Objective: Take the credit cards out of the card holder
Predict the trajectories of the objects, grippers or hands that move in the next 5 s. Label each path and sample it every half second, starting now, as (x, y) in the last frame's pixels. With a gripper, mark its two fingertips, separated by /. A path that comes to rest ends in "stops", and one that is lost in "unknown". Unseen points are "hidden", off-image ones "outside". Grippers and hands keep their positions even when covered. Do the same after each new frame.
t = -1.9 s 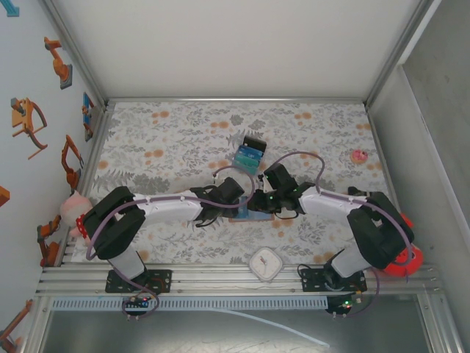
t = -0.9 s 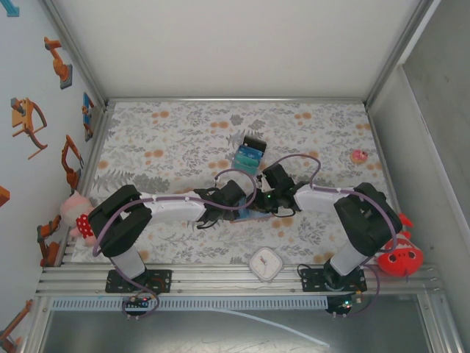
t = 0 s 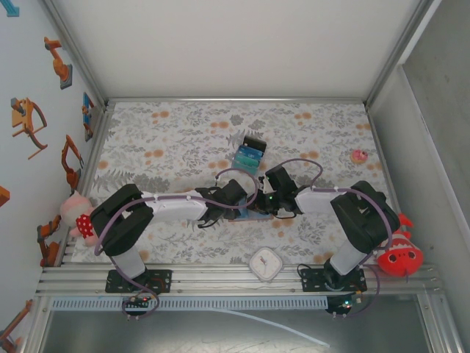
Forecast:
blue credit card: (240, 207) (240, 207) (239, 206) (240, 206) (240, 206) (242, 206) (248, 205) (251, 206) (252, 206) (252, 205) (257, 197)
robot's left gripper: (217, 204)/(232, 208) (217, 204)/(232, 208) (216, 204)/(230, 207) (216, 204)/(230, 207) (217, 204)/(231, 207) (219, 204)/(232, 207) (220, 204)/(233, 207) (220, 202)/(236, 206) (226, 202)/(241, 206) (227, 203)/(242, 207) (222, 203)/(234, 206)
robot's right gripper: (246, 207)/(248, 208) (245, 207)/(247, 208) (243, 205)/(244, 206) (241, 205)/(242, 206) (241, 205)/(242, 206) (245, 207)/(245, 207) (254, 206)/(254, 206) (258, 207)/(258, 207) (257, 207)/(259, 207) (255, 206)/(257, 206) (260, 197)/(260, 197)

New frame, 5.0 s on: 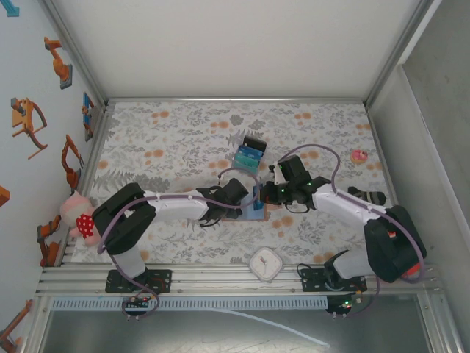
blue credit card: (257, 197) (254, 165) (250, 149) (249, 147) (248, 150) stops
robot's left gripper: (223, 203)/(234, 206) (221, 199)/(232, 203) (221, 196)/(234, 202) (210, 188)/(230, 193) (197, 185)/(219, 190) (190, 183)/(215, 187) (177, 184)/(202, 183) (147, 195)/(173, 186) (140, 200)/(165, 189) (141, 200)/(167, 190) (144, 196)/(170, 186)
robot's right gripper: (260, 197)/(260, 197) (258, 162)/(258, 162) (253, 150)/(253, 150) (255, 145)/(255, 145) (254, 151)/(254, 151) (253, 154)/(256, 151) (251, 154)/(256, 150) (232, 198)/(242, 193) (223, 211)/(236, 205) (221, 211)/(234, 205) (228, 209)/(234, 205)

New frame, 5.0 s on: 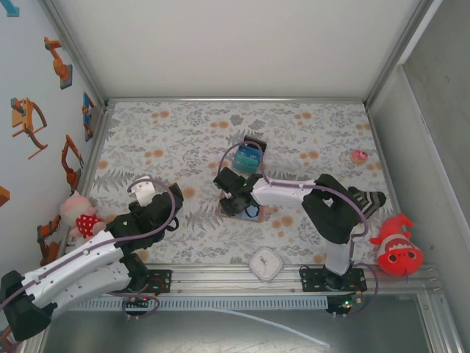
pink card holder with clear sleeves: (242, 207) (247, 207) (250, 207) (252, 207) (253, 207) (253, 206) stops
robot's left gripper: (144, 196)/(170, 186) (155, 188)/(182, 180) (175, 184)/(203, 183) (205, 196)/(231, 202) (207, 203)/(233, 208) (208, 202)/(233, 206) (206, 196)/(231, 201) stops
robot's right gripper: (228, 209)/(234, 205) (241, 209)/(247, 206) (254, 206)/(261, 202) (266, 202)/(273, 200) (272, 194)/(279, 193) (262, 199)/(269, 199) (250, 202)/(255, 202) (248, 201)/(251, 202) (246, 204)/(248, 204) (242, 201)/(244, 201) (245, 200)/(246, 201)

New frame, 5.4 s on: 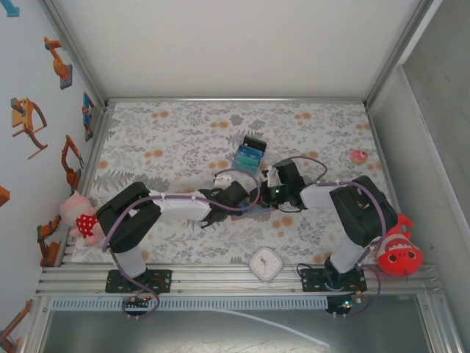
blue credit card: (242, 204) (245, 204) (245, 204) (243, 204) (248, 201) (254, 182) (254, 157) (250, 148) stops
robot's left gripper: (207, 195)/(231, 200) (207, 195)/(231, 200) (207, 195)/(231, 200) (207, 195)/(231, 200) (205, 195)/(229, 201) (198, 191)/(222, 198) (186, 185)/(213, 188) (175, 186)/(202, 186) (170, 186)/(198, 185) stops
robot's right gripper: (247, 200)/(247, 200) (249, 198)/(249, 198) (249, 197)/(250, 198) (245, 199)/(247, 200) (252, 199)/(252, 199) (259, 186)/(259, 186) (260, 152)/(260, 152) (252, 146)/(252, 146) (253, 149)/(253, 149) (252, 152)/(253, 151) (252, 152)/(256, 148)

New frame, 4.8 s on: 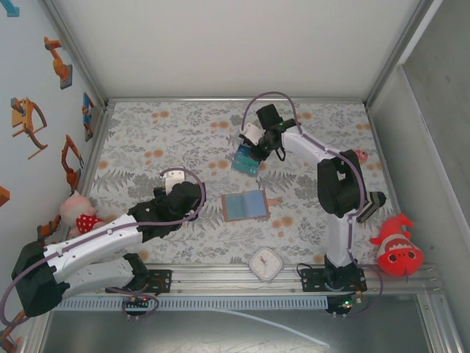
robot's left gripper: (169, 185)/(197, 184) (167, 185)/(195, 183) (147, 194)/(174, 185) (128, 207)/(153, 194) (126, 210)/(150, 197) (129, 209)/(154, 197) (132, 202)/(159, 191) (143, 191)/(172, 183) (168, 183)/(197, 181) (192, 187)/(219, 190) (206, 194)/(231, 199)
robot's right gripper: (252, 155)/(255, 150) (255, 148)/(260, 144) (255, 170)/(261, 166) (237, 201)/(245, 196) (228, 214)/(238, 208) (228, 217)/(241, 209) (231, 212)/(239, 207) (239, 204)/(244, 202) (254, 201)/(261, 199) (266, 199)/(274, 197) (264, 191)/(277, 190)

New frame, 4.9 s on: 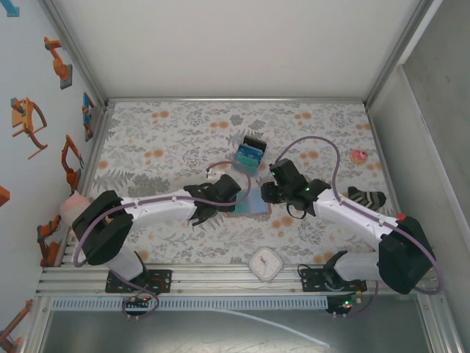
robot's left gripper: (203, 192)/(228, 197) (205, 199)/(229, 203) (204, 200)/(229, 204) (205, 202)/(230, 204) (205, 202)/(230, 204) (205, 202)/(230, 204) (206, 202)/(230, 204) (205, 202)/(229, 203) (205, 202)/(229, 204) (205, 201)/(229, 204) (214, 192)/(239, 197)
robot's right gripper: (265, 191)/(276, 190) (266, 191)/(274, 190) (256, 194)/(262, 194) (244, 200)/(249, 200) (243, 199)/(246, 199) (244, 200)/(245, 200) (242, 200)/(245, 201) (241, 197)/(241, 197) (247, 197)/(247, 197) (251, 198)/(251, 198) (251, 198)/(251, 198)

